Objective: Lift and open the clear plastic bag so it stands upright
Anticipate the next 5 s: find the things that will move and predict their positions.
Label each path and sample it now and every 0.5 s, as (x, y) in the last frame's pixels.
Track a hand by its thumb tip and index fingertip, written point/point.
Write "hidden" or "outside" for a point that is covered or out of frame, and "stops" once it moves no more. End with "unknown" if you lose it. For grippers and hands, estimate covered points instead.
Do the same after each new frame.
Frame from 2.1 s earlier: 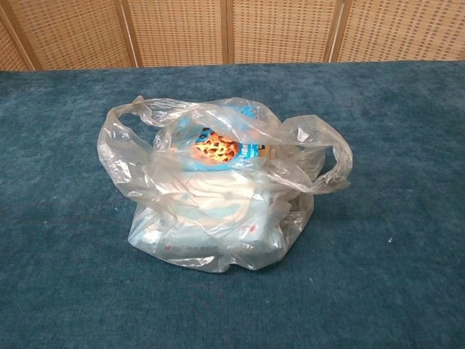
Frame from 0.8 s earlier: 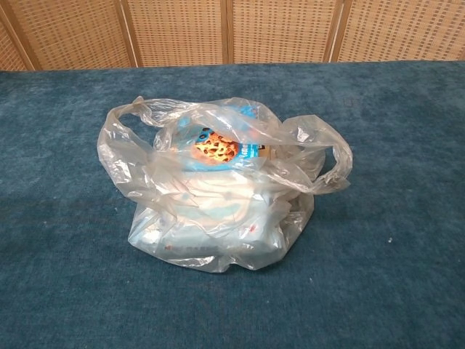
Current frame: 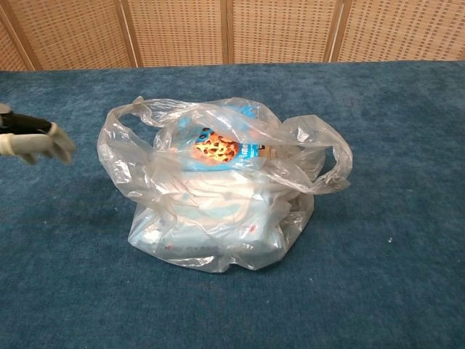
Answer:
clear plastic bag: (222, 182) (225, 180) (226, 177) (227, 179) (229, 181) (231, 181) (228, 175) (223, 169) (218, 160) (212, 152) (208, 152)
left robot hand: (51, 142)/(75, 148) (138, 98)/(162, 118) (174, 37)/(204, 97) (199, 37)/(232, 107) (222, 49)/(249, 119) (238, 7)/(279, 84) (180, 0)/(245, 46) (138, 0)/(198, 19) (121, 0)/(164, 0) (103, 0)/(140, 0) (92, 0)/(133, 0)

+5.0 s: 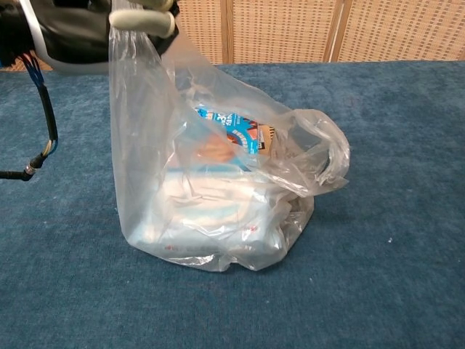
clear plastic bag: (209, 153) (203, 144) (205, 142) (206, 147) (203, 148) (203, 145) (213, 136) (222, 135) (222, 142) (217, 151) (211, 155)
left robot hand: (93, 0)/(134, 0) (78, 0)/(119, 0) (81, 0)/(120, 0) (94, 0)/(133, 0) (86, 0)/(126, 0) (73, 0)/(113, 0) outside outside outside (116, 0)/(155, 0) (82, 0)/(124, 0)
right robot hand: outside (444, 149)/(438, 68) (395, 150)/(386, 68) (360, 130)/(354, 44) (353, 115)/(351, 27) (366, 129)/(359, 42) (365, 143)/(358, 57) (376, 132)/(370, 44) (350, 111)/(348, 21) (345, 105)/(345, 14) (360, 128)/(354, 39)

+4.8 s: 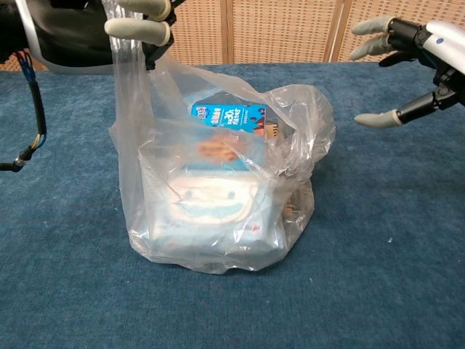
clear plastic bag: (213, 156) (209, 154) (215, 156) (217, 153) (218, 149) (217, 148) (220, 141) (228, 135) (238, 123) (249, 114) (260, 113)
blue cookie box: (224, 138) (224, 138) (224, 138) (224, 138) (224, 138) (224, 138) (224, 138) (225, 138) (228, 138) (233, 138) (243, 140)
left robot hand: (87, 0)/(129, 0) (74, 0)/(116, 0) (107, 0)/(145, 0) (112, 0)/(151, 0) (121, 0)/(161, 0) (126, 0)/(164, 0) (127, 0)/(166, 0) (127, 0)/(166, 0) outside outside outside
right robot hand: (355, 119)/(352, 30) (367, 140)/(357, 52) (316, 140)/(304, 47) (292, 101)/(299, 13) (291, 74)/(302, 4) (297, 82)/(300, 22) (283, 47)/(294, 13) (302, 0)/(312, 0) outside outside outside

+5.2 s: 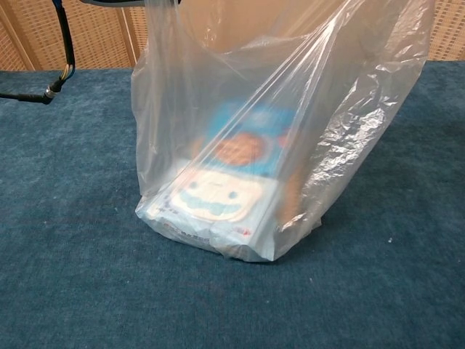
clear plastic bag: (264, 113) (265, 113) (268, 112) (273, 114) (275, 118) (275, 124) (280, 127) (288, 129) (288, 126) (282, 123) (273, 120)
blue cookie box: (246, 140) (247, 140) (248, 140) (250, 141) (252, 141) stops
left robot hand: (145, 0)/(207, 0) (149, 0)/(222, 0) (178, 0)/(251, 0) (203, 0)/(270, 0) (231, 0)/(297, 0) (265, 0)/(331, 0) (291, 0)/(359, 0) (316, 0)/(383, 0) (310, 0)/(370, 0) (286, 0)/(335, 0) (262, 0)/(309, 0)

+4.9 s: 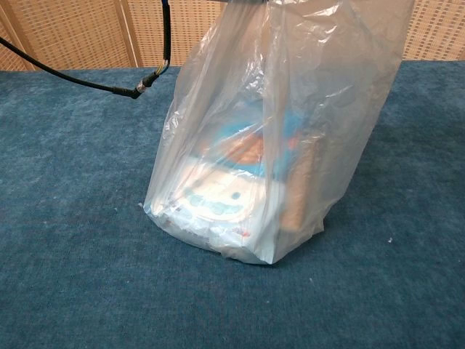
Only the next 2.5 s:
clear plastic bag: (275, 120) (265, 121) (258, 119) (249, 116) (251, 102) (256, 89)
blue cookie box: (255, 140) (255, 140) (259, 140) (260, 137) (259, 123) (260, 108)
pale blue wet wipes pack: (217, 205) (217, 205) (222, 201) (225, 198) (236, 185) (247, 171)
brown spiral notebook: (249, 176) (249, 176) (252, 175) (254, 173) (257, 161) (262, 145)

